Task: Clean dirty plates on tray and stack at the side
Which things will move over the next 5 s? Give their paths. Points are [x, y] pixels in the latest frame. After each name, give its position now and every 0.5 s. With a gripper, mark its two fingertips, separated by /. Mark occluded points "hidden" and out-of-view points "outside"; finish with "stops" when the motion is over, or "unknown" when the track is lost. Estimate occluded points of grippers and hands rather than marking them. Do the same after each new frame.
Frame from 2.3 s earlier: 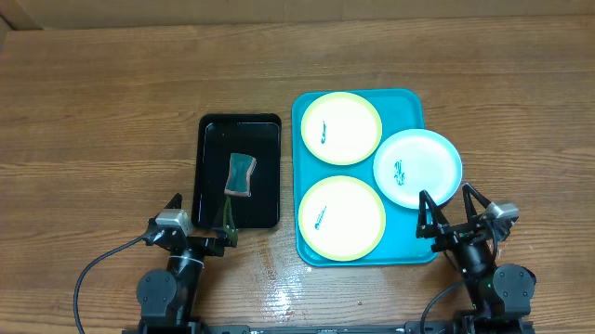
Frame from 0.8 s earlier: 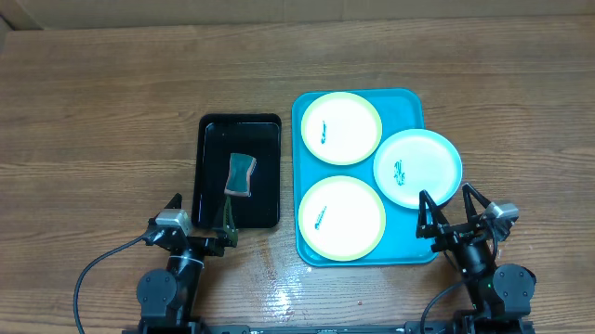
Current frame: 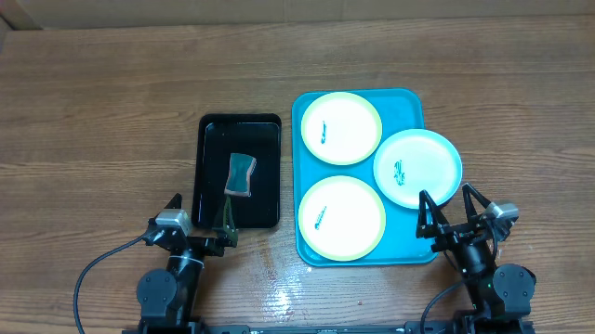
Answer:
robot's left gripper: [181, 196]/[226, 197] [181, 196]/[226, 197] [181, 196]/[226, 197] [188, 187]/[231, 194] [177, 172]/[227, 178] [187, 190]/[234, 179] [201, 180]/[232, 175] [224, 173]/[243, 172] [241, 172]/[241, 172] [234, 176]/[244, 175] [241, 176]/[242, 176]
robot's right gripper: [423, 192]/[464, 186] [423, 192]/[464, 186] [423, 192]/[464, 186] [422, 192]/[460, 183] [425, 199]/[466, 189] [414, 178]/[446, 180] [400, 222]/[429, 232] [384, 228]/[412, 234] [390, 222]/[422, 232] [388, 221]/[421, 232] [385, 218]/[420, 230]

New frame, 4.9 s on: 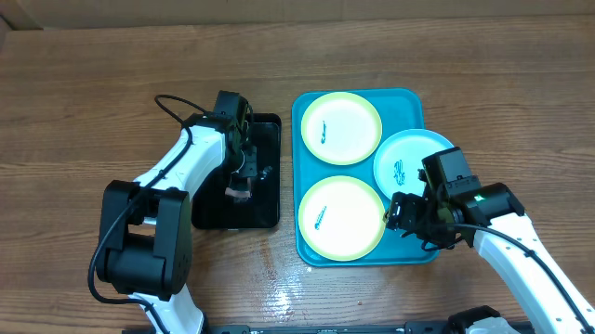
green sponge: [241, 178] [240, 170] [238, 158] [235, 151] [248, 155] [305, 165] [328, 199] [345, 199] [356, 205] [338, 199] [335, 190]
yellow plate: [341, 218] [341, 218] [341, 218] [341, 218] [342, 206] [344, 204] [344, 205] [347, 203] stops
robot's left gripper: [241, 176]/[242, 176] [238, 172]/[239, 172] [238, 160]/[239, 160] [233, 150]/[233, 150] [248, 154]/[248, 154] [321, 169]/[322, 169] [327, 199]/[327, 199] [333, 187]/[333, 187] [370, 214]/[370, 214] [321, 199]/[321, 199] [316, 191]/[317, 191]
robot's right gripper: [386, 219]/[421, 231] [383, 212]/[405, 219] [378, 215]/[393, 220] [378, 214]/[387, 217] [382, 220]/[383, 220] stops

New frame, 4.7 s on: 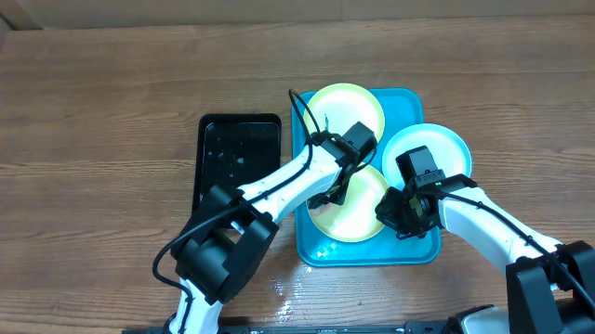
green sponge: [328, 192] [340, 189] [356, 208] [283, 184] [247, 181] [242, 186] [242, 186] [242, 186] [242, 186] hidden hidden
yellow plate: [349, 201] [349, 200] [349, 200] [349, 200] [350, 201] [350, 190] [301, 155] [255, 160] [255, 135] [246, 127] [246, 128]
robot's left gripper: [313, 192]/[313, 192] [343, 190]/[343, 190] [358, 212]/[358, 212] [281, 169]/[282, 169] [233, 184]/[250, 181] [213, 176]/[259, 167] [185, 175]/[237, 163] [178, 196]/[231, 184] [181, 201]/[233, 190] [158, 213]/[214, 201] [156, 214]/[213, 202]
robot's right gripper: [386, 222]/[387, 222] [387, 222]/[387, 222] [387, 222]/[387, 222] [387, 222]/[387, 222] [387, 222]/[387, 222] [397, 214]/[398, 214] [349, 151]/[349, 151] [308, 154]/[308, 154] [306, 140]/[306, 140] [297, 136]/[297, 136] [295, 138]/[295, 138]

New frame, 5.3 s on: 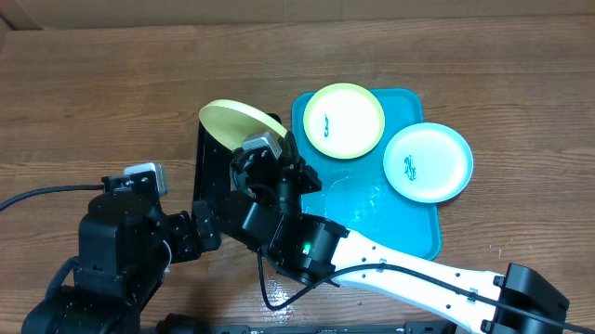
yellow plate: [245, 128] [260, 135] [338, 109] [444, 123] [545, 180] [507, 186] [491, 190] stops
light blue plate: [428, 162] [428, 162] [428, 162] [428, 162] [428, 162] [428, 162] [423, 163] [420, 163] [420, 165] [417, 171] [405, 182]
robot's right gripper: [295, 138]/[295, 137] [303, 144]/[303, 144] [346, 131]/[346, 131] [566, 169]/[566, 169] [566, 217]/[566, 217] [526, 224]/[526, 224] [502, 217]/[514, 231] [464, 159]/[485, 173] [453, 164]/[467, 172] [459, 179]/[460, 179] [448, 202]/[448, 202]

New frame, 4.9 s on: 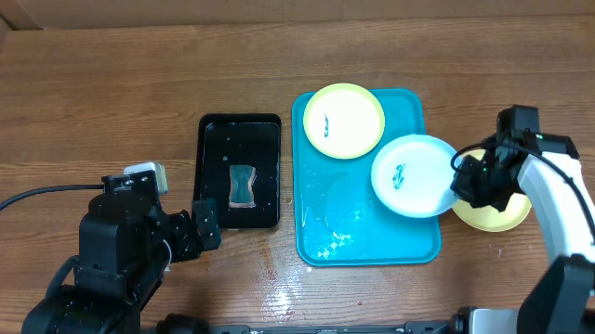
green sponge: [242, 186] [242, 186] [242, 186] [242, 186] [243, 187] [244, 187] [243, 180] [253, 165] [273, 165] [312, 160] [322, 174]
light blue plate: [416, 175] [362, 208] [355, 206] stops
robot's left gripper: [156, 214]/[212, 202] [156, 213]/[212, 201] [164, 196]/[219, 184] [192, 198]/[233, 188] [228, 189]/[251, 186] [244, 190]/[245, 190] [241, 176]/[241, 176] [255, 168]/[255, 168] [266, 167]/[266, 167] [328, 163]/[328, 163] [340, 202]/[340, 202]
robot's right gripper: [456, 197]/[456, 197] [400, 225]/[400, 225] [399, 212]/[409, 216] [406, 201]/[422, 205] [407, 205]/[423, 210] [409, 207]/[424, 211] [428, 203]/[451, 216] [402, 202]/[425, 209] [393, 208]/[401, 210] [392, 215]/[393, 216] [391, 217]/[392, 217]

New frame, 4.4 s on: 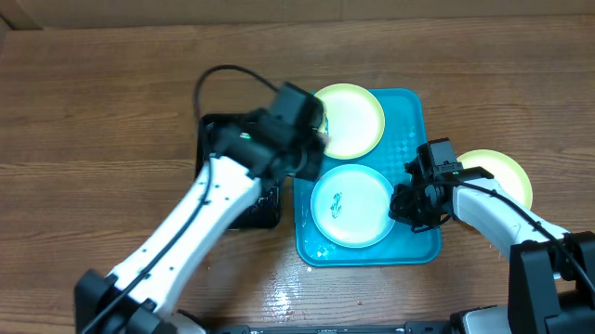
green sponge: [310, 158] [320, 171] [331, 185] [336, 195] [338, 204] [336, 198] [333, 181] [258, 154] [241, 190] stops
light blue plate: [353, 206] [353, 206] [353, 205] [352, 206] [351, 207] [350, 207] [350, 207] [350, 207] [350, 207] [342, 170] [261, 140]
robot's left gripper: [308, 159]/[308, 159] [344, 201]/[344, 201] [317, 194]/[317, 194] [374, 211]/[374, 211] [350, 221]/[351, 221] [310, 196]/[311, 196] [329, 181]/[329, 181] [249, 153]/[249, 153] [223, 190]/[260, 185] [189, 147]/[242, 137] [162, 172]/[221, 163]
robot's right gripper: [392, 215]/[393, 216] [391, 216]/[392, 216] [390, 217]/[391, 218] [390, 219]/[391, 219] [389, 219]/[391, 220] [388, 218]/[389, 219] [389, 219]/[390, 219] [389, 219]/[390, 220] [389, 220]/[390, 220] [386, 173]/[386, 173] [310, 137]/[310, 136]

